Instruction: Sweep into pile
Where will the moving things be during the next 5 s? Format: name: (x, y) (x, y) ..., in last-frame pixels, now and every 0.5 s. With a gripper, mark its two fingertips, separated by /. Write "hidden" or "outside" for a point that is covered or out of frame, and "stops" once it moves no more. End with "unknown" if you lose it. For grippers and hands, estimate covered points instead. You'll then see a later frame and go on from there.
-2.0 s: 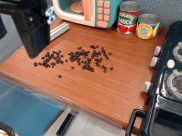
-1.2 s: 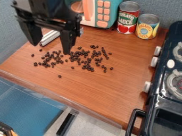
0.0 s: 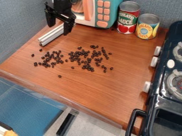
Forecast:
silver aluminium bar: (54, 34) (54, 34) (54, 34) (54, 34) (54, 34) (52, 35) (42, 37) (34, 42) (32, 46) (31, 50) (30, 53)
black robot gripper: (51, 27)/(65, 35) (46, 23)/(58, 32) (44, 27)/(56, 35) (45, 31)/(56, 38) (48, 32)/(55, 38) (46, 33)/(53, 38) (37, 35)/(43, 41) (29, 40)/(35, 45) (26, 44)/(33, 50) (25, 49)/(32, 54) (25, 52)/(33, 56)

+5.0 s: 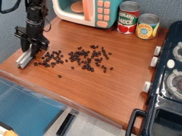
silver aluminium bar: (30, 53) (36, 59) (43, 60) (50, 59) (62, 57) (75, 57) (85, 52) (91, 42) (96, 32) (84, 30) (62, 33)
black beans: (78, 58) (78, 58) (79, 58) (81, 58) (86, 58) (91, 57) (97, 57) (102, 56) (107, 56) (109, 55) (109, 55)
black robot gripper: (25, 52)/(33, 56) (30, 59)/(40, 63) (38, 61)/(47, 64) (44, 60)/(55, 62) (56, 59)/(67, 60) (70, 59)/(80, 59) (80, 55)/(90, 54) (86, 45)/(96, 44) (91, 35)/(102, 34) (79, 33)/(90, 32) (56, 35)/(66, 36)

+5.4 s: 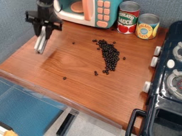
silver aluminium bar: (43, 36) (37, 54) (40, 63) (47, 66) (57, 67) (71, 69) (90, 69) (103, 69) (100, 47) (67, 29) (52, 33)
black robot gripper: (38, 36)/(47, 39) (32, 55)/(42, 57) (34, 65)/(45, 67) (41, 68)/(52, 68) (52, 70)/(63, 69) (66, 71)/(76, 70) (87, 71)/(96, 70) (100, 71)/(109, 69) (96, 50)/(106, 48) (62, 33)/(73, 32) (47, 35)/(57, 36)

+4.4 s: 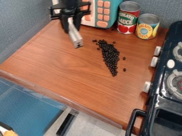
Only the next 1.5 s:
silver aluminium bar: (71, 28) (53, 32) (49, 36) (54, 42)
black robot gripper: (67, 33)/(77, 31) (48, 34)/(58, 35) (44, 37)/(53, 39) (49, 43)/(58, 46)

